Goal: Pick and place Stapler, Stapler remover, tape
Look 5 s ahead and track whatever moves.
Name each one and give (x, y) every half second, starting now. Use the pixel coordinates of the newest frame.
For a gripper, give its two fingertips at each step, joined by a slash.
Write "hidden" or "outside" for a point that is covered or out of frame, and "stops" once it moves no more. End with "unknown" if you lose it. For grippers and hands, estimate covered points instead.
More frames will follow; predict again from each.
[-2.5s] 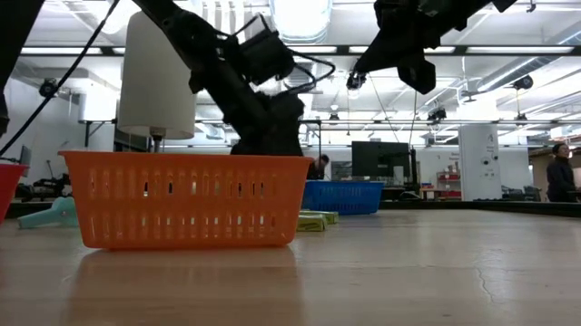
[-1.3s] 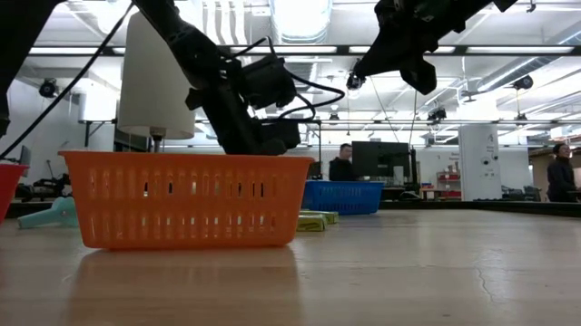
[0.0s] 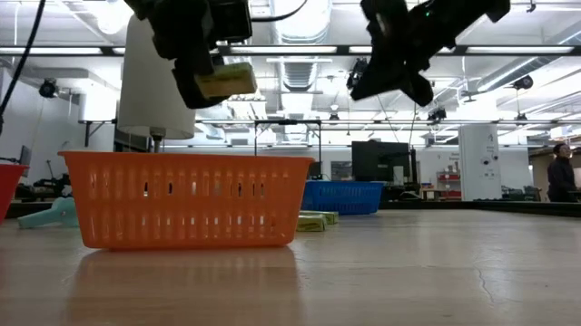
yellow-green staple box: (225, 81) (205, 153) (185, 225) stops
yellow-green staple box: (318, 217) (318, 217) (318, 217) (318, 217) (318, 217) (317, 217) (316, 218) (314, 218) (313, 218) (313, 218) (309, 207)
robot's left gripper: (217, 90)/(211, 73) (206, 143)/(197, 126) (212, 170)/(204, 149) (267, 91)/(269, 73) (288, 5)/outside (287, 5)/outside (286, 6)/outside (271, 4)/outside (257, 17)/outside stops
robot's right gripper: (352, 99)/(352, 99) (346, 125)/(346, 125) (344, 123)/(344, 123) (333, 147)/(335, 150) (321, 190)/(331, 197) (318, 217)/(327, 219) (320, 217)/(325, 217) (306, 146)/(307, 147) (309, 166)/(313, 170) (305, 211)/(315, 212) (302, 225)/(309, 224)

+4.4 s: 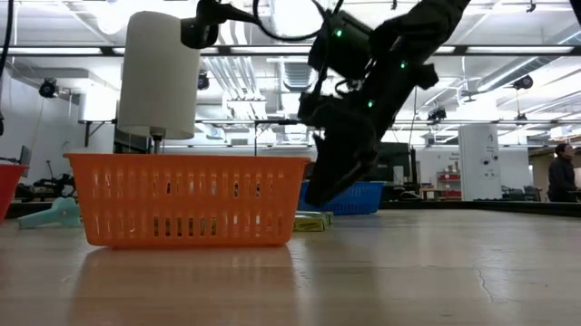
yellow-green staple box: (313, 218) (313, 218) (292, 165) (271, 111) (256, 70) (250, 46) (247, 36) (244, 32) (239, 33) (221, 45) (193, 65)
robot's left gripper: (258, 16)/outside (257, 16)/outside (257, 17)/outside (242, 36)/(252, 14) (220, 57)/(232, 40) (235, 42)/(247, 24) (237, 39)/(249, 19) (239, 37)/(249, 17) (242, 30)/(245, 25) (221, 33)/(223, 26) (202, 13)/(204, 2)
robot's right gripper: (307, 203)/(316, 205) (302, 226)/(310, 224) (304, 220)/(308, 220) (267, 119)/(271, 123) (249, 62)/(254, 66) (242, 42)/(247, 46) (243, 38)/(248, 42) (239, 31)/(244, 35) (243, 36)/(250, 42) (292, 87)/(297, 91) (327, 144)/(331, 146)

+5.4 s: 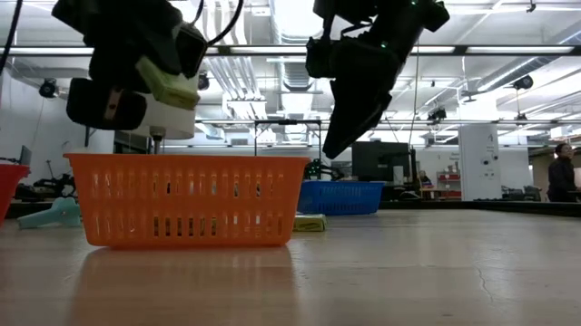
yellow-green staple box: (168, 83) (223, 157) (243, 218) (245, 225) stops
yellow-green staple box: (308, 223) (308, 223) (308, 223) (308, 223) (308, 223) (308, 223) (292, 157) (274, 81) (259, 24) (250, 19) (242, 14)
robot's left gripper: (173, 80)/(179, 64) (200, 121)/(213, 98) (234, 58)/(246, 19) (236, 1)/outside outside outside (229, 1)/outside (231, 11)/outside (237, 32)/(245, 1) (241, 27)/outside (243, 12)/(245, 3)
robot's right gripper: (326, 154)/(329, 157) (337, 169)/(339, 173) (318, 163)/(320, 171) (321, 184)/(321, 190) (304, 216)/(306, 214) (295, 234)/(297, 229) (308, 223)/(308, 220) (303, 121)/(306, 123) (256, 28)/(261, 35) (240, 15)/(247, 23) (238, 9)/(245, 19)

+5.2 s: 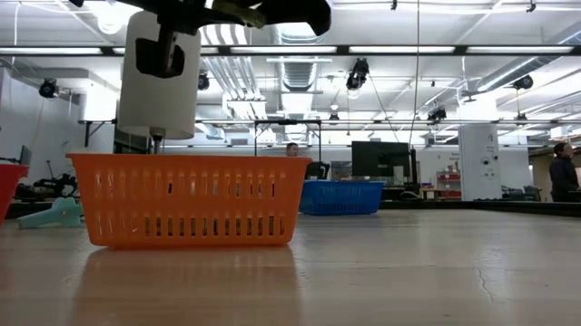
yellow-green staple box: (239, 13) (209, 53) (195, 92) (207, 133) (220, 177) (225, 195) stops
robot's left gripper: (241, 10)/(242, 3) (215, 45)/(218, 36) (207, 90)/(214, 76) (209, 130)/(226, 103) (220, 90)/(236, 53) (107, 128)/(122, 106) (75, 171)/(81, 162) (6, 177)/(13, 174) outside outside outside
robot's right gripper: (239, 6)/(247, 21) (272, 9)/(281, 36) (297, 48)/(303, 61) (301, 58)/(309, 70) (302, 68)/(311, 80) (313, 91)/(323, 101) stops

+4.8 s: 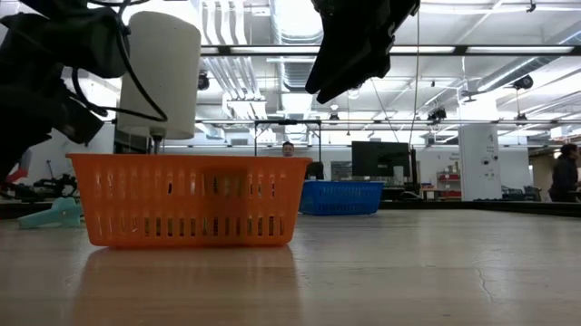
pale grey-green stapler: hidden hidden hidden (16, 200) (45, 138) hidden hidden hidden hidden hidden hidden
robot's left gripper: outside outside outside (16, 198)/(17, 197) (65, 138)/(67, 136) (31, 53)/(32, 46) outside outside outside (49, 78)/(58, 48) (109, 95)/(123, 72)
robot's right gripper: (310, 93)/(320, 101) (307, 92)/(318, 100) (299, 88)/(311, 97) (298, 89)/(310, 98) (298, 91)/(310, 100) (299, 92)/(311, 101) (303, 96)/(314, 103) (305, 97)/(314, 103) (303, 62)/(303, 63) (360, 9)/(360, 9) (423, 76)/(423, 76)

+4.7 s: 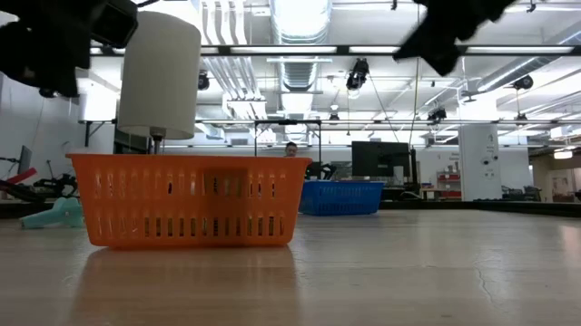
robot's left gripper: (77, 85)/(89, 59) (121, 99)/(136, 78) (123, 113)/(138, 97) (114, 136)/(119, 130) (124, 158)/(117, 152) (110, 196)/(98, 193) (118, 205)/(107, 203) (129, 207)/(120, 206) (123, 206)/(122, 205) (117, 158)/(115, 156) (43, 86)/(40, 82)
robot's right gripper: (393, 55)/(393, 55) (429, 73)/(429, 73) (449, 94)/(448, 94) (455, 99)/(455, 99) (456, 109)/(456, 109) stops

